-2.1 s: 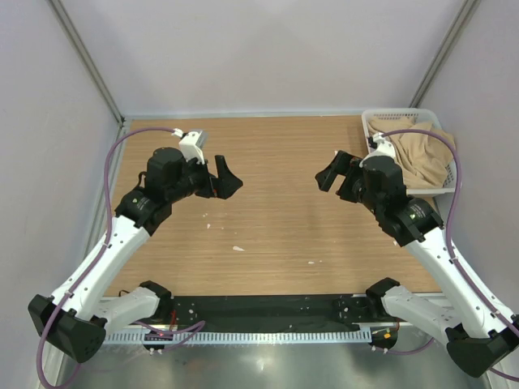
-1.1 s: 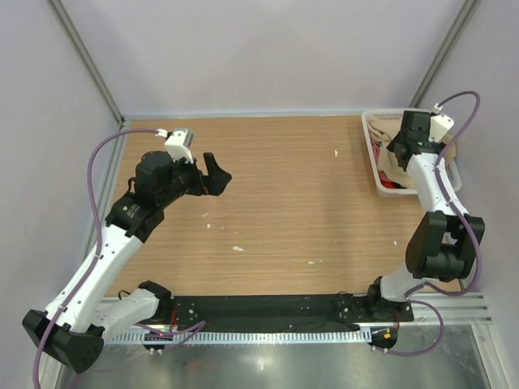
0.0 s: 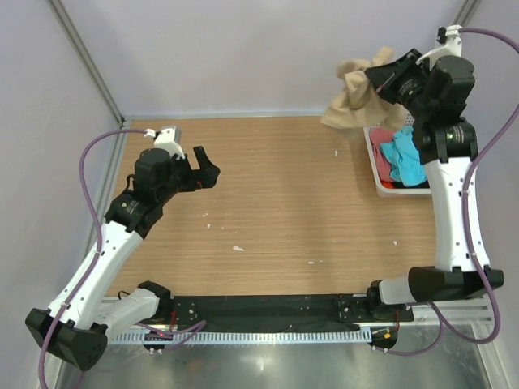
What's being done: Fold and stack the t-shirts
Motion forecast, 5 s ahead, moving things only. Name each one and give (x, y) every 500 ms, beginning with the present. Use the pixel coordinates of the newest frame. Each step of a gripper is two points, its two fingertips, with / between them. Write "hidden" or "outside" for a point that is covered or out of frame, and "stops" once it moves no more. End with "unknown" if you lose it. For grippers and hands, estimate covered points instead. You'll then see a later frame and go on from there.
tan t-shirt: (362, 96) (279, 195) (278, 207) (278, 207) (273, 199) (250, 181) (223, 172) (222, 165) (237, 154) (259, 173) (260, 202)
robot's left gripper: (191, 172)/(218, 168) (188, 186)/(214, 181) (216, 215)/(235, 207) (220, 217)/(237, 209) (232, 207)/(232, 207) (212, 129)/(212, 129) (194, 183)/(194, 183) (179, 179)/(179, 179) (154, 99)/(154, 99) (177, 224)/(177, 223) (166, 204)/(178, 193)
robot's right gripper: (370, 71)/(371, 71) (306, 202)/(316, 207) (316, 178)/(329, 182) (317, 184)/(329, 187) (323, 179)/(328, 181) (346, 103)/(346, 103) (284, 178)/(295, 180) (273, 179)/(274, 180) (319, 104)/(319, 104) (342, 222)/(344, 223) (332, 185)/(343, 188)

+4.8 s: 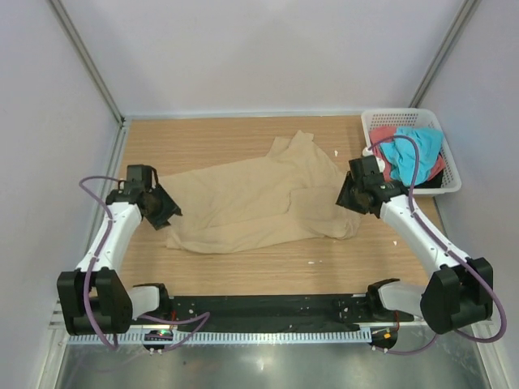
robot's left gripper: (172, 223)/(180, 214) (169, 200)/(181, 189) (174, 222)/(186, 210) (173, 224)/(184, 212) (168, 226)/(180, 214) (156, 236)/(162, 225) (166, 246)/(168, 237) (169, 247)/(170, 240) (167, 242)/(167, 240) (167, 240)/(167, 239) (164, 230)/(164, 230)
robot's right gripper: (338, 203)/(349, 207) (332, 173)/(341, 177) (339, 180)/(347, 186) (338, 186)/(345, 193) (342, 191)/(342, 191) (345, 179)/(345, 179) (331, 190)/(331, 190) (328, 189)/(328, 189) (328, 190)/(328, 190) (327, 192)/(327, 192) (331, 189)/(331, 189)

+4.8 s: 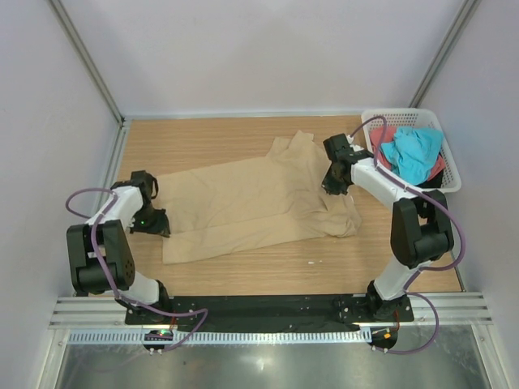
tan t-shirt: (258, 204) (259, 196) (259, 162) (271, 183) (257, 192) (246, 141) (270, 158) (258, 170) (244, 179) (236, 182) (236, 183)
robot's left gripper: (168, 236)/(168, 236) (162, 222)/(162, 222) (119, 140)/(119, 140) (77, 144)/(77, 144) (110, 122)/(110, 122) (83, 76)/(83, 76) (35, 136)/(35, 136) (92, 138)/(92, 138) (145, 148)/(145, 148) (146, 128)/(146, 128) (143, 133)/(143, 133)
robot's right gripper: (329, 192)/(329, 192) (333, 181)/(333, 181) (381, 95)/(381, 95) (489, 130)/(489, 130) (389, 71)/(389, 71) (383, 20)/(383, 20) (505, 73)/(505, 73) (393, 85)/(393, 85) (316, 107)/(316, 107) (308, 101)/(308, 101) (314, 108)/(314, 108)

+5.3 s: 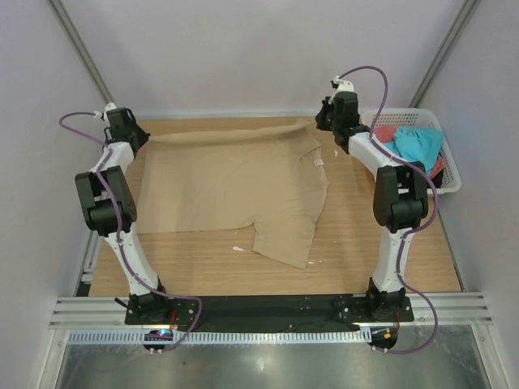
tan t-shirt: (236, 185) (237, 191) (238, 194) stops
robot's left gripper: (144, 137)/(144, 137) (146, 154)/(146, 154) (148, 166)/(148, 166) (148, 172)/(148, 172) (147, 176)/(147, 176) (146, 182)/(148, 180) (146, 177)/(149, 174) (155, 176)/(159, 173) (155, 171)/(158, 169) (157, 171)/(161, 169) (164, 166)/(169, 164)
robot's right gripper: (318, 117)/(318, 117) (320, 139)/(320, 139) (319, 160)/(319, 160) (319, 161)/(319, 161) (319, 167)/(319, 167) (319, 175)/(321, 175) (311, 162)/(318, 163) (293, 153)/(302, 152) (284, 163)/(291, 161) (284, 165)/(286, 165) (279, 173)/(279, 173)

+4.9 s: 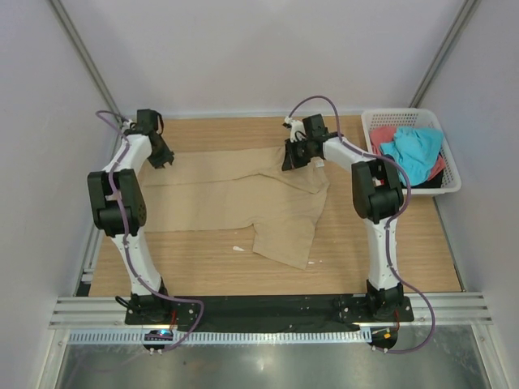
robot's left gripper: (165, 167)/(170, 164) (166, 172)/(170, 169) (169, 176)/(174, 173) (209, 176)/(216, 173) (264, 174)/(273, 174) (274, 179)/(285, 181) (272, 182)/(283, 185) (268, 183)/(276, 185) (268, 185)/(275, 187) (261, 187)/(266, 189) (258, 184)/(265, 184)
robot's right gripper: (282, 169)/(282, 169) (273, 185)/(273, 185) (274, 205)/(274, 205) (280, 188)/(287, 186) (313, 173)/(322, 174) (308, 187)/(316, 188) (308, 191)/(315, 191) (309, 192)/(314, 192) stops

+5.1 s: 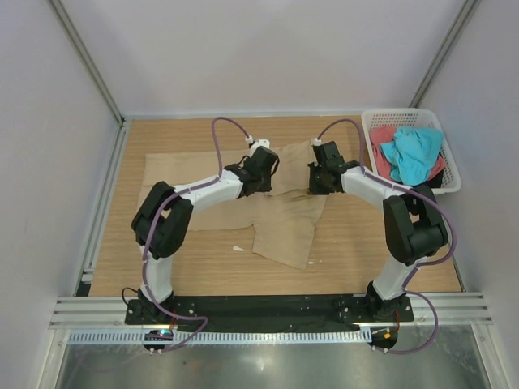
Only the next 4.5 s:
robot's left gripper: (258, 184)/(266, 184) (260, 189)/(266, 188) (264, 190)/(264, 190) (263, 189)/(263, 189) (263, 193)/(267, 192) (270, 197)/(272, 196) (261, 196)/(266, 195) (238, 165)/(245, 163) (218, 157)/(224, 154) (216, 149)/(222, 145)
robot's right gripper: (310, 193)/(311, 193) (310, 194)/(311, 194) (310, 193)/(311, 193) (314, 193)/(314, 193) (316, 208)/(321, 208) (318, 192)/(324, 193) (321, 162)/(327, 163) (319, 156)/(324, 158) (322, 155)/(323, 155) (329, 154)/(329, 154)

